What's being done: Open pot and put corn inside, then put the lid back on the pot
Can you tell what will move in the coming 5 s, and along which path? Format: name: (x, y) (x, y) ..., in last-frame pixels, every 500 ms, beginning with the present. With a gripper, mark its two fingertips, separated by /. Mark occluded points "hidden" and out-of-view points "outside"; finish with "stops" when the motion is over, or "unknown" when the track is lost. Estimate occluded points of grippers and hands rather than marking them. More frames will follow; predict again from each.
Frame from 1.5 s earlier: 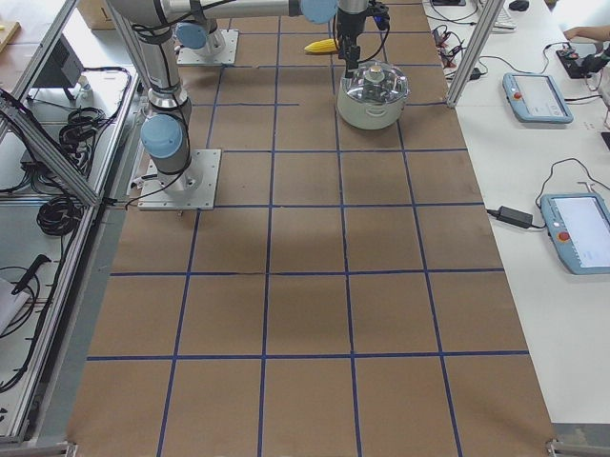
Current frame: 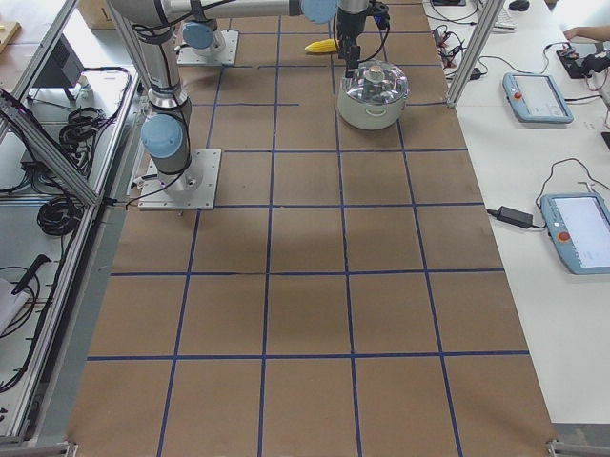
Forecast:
robot's left gripper: outside/(339, 7) (337, 2)/(341, 14) (337, 17)/(341, 29) (336, 29)/(338, 42) (334, 34)/(336, 46) (332, 38)/(333, 48) (334, 40)/(334, 44) (336, 33)/(336, 37) (340, 14)/(340, 17) outside/(344, 2) (343, 4)/(345, 7)
robot's right gripper: (343, 60)/(349, 77) (343, 59)/(349, 77) (343, 60)/(349, 78) (343, 60)/(349, 78) (343, 60)/(349, 78) (343, 60)/(349, 78) (343, 59)/(349, 77) (362, 52)/(364, 69) (376, 50)/(378, 66) (377, 56)/(378, 72) (377, 60)/(378, 75)

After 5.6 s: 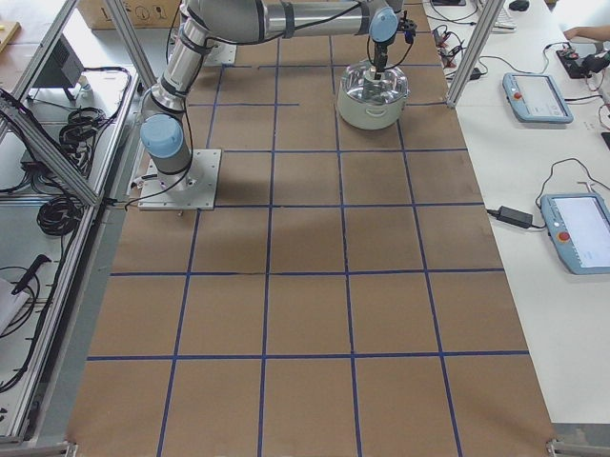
yellow corn cob: hidden hidden hidden (347, 10) (348, 14) (353, 30) (361, 53) (369, 77) (373, 90) stops
glass pot lid: (375, 82) (375, 78) (376, 74) (375, 65) stops
robot's left gripper: (346, 9)/(347, 11) (346, 9)/(347, 11) (346, 9)/(347, 11) (349, 5)/(351, 8) (358, 7)/(359, 10) (375, 32)/(376, 35) (382, 55)/(383, 58) (381, 55)/(384, 66) (381, 47)/(385, 64) (381, 27)/(384, 43) outside/(379, 3)
robot's right gripper: (376, 65)/(377, 79) (376, 68)/(377, 79) (378, 66)/(379, 75) (377, 53)/(378, 62) (375, 53)/(376, 62) (377, 49)/(379, 58) (381, 51)/(381, 61) (379, 51)/(379, 61) stops

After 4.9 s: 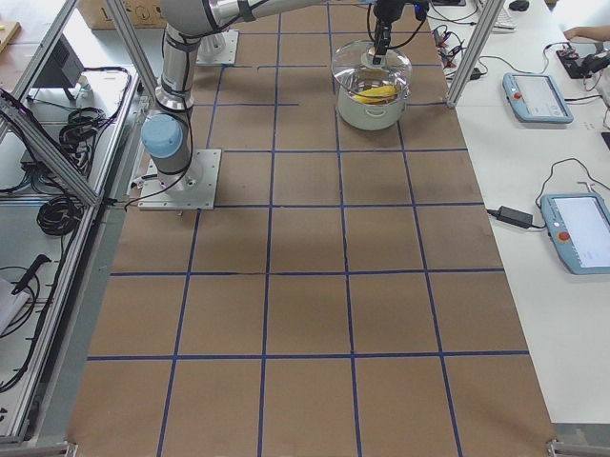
glass pot lid: (372, 64) (372, 64) (373, 64) (376, 65) (382, 67) (380, 70) (378, 73) (376, 76) stops
robot's left gripper: outside/(380, 7) outside outside outside stops
robot's right gripper: (376, 53)/(376, 63) (375, 53)/(375, 63) (375, 52)/(375, 62) (384, 53)/(384, 62) (386, 58)/(386, 67) (384, 63)/(383, 71) (382, 64)/(382, 72) stops

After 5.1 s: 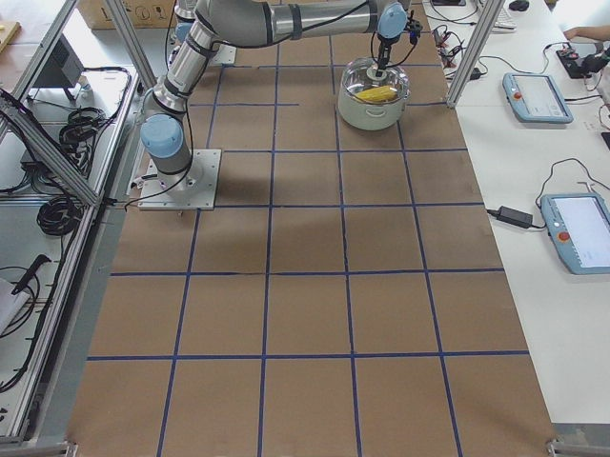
robot's right gripper: (379, 68)/(379, 76) (379, 68)/(378, 76) (383, 60)/(382, 75) (390, 56)/(392, 72) (377, 54)/(381, 72) (375, 56)/(380, 75) (374, 56)/(379, 74) (367, 55)/(372, 74) (353, 57)/(357, 75) (349, 64)/(353, 82) (350, 64)/(354, 83)

